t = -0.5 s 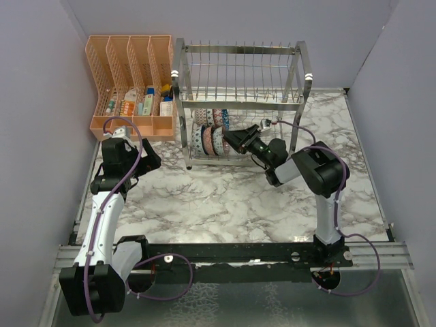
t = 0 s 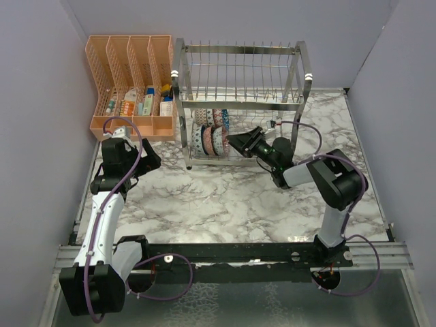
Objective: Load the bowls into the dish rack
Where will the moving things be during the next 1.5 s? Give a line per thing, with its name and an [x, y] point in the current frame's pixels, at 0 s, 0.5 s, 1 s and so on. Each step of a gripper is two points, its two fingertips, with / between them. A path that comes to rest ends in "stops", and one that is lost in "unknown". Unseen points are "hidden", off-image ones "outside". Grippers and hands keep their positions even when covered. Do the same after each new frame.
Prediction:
robot's right gripper: [228, 136]/[230, 141] [230, 141]/[235, 144] [225, 161]/[233, 160] [237, 178]/[246, 175]

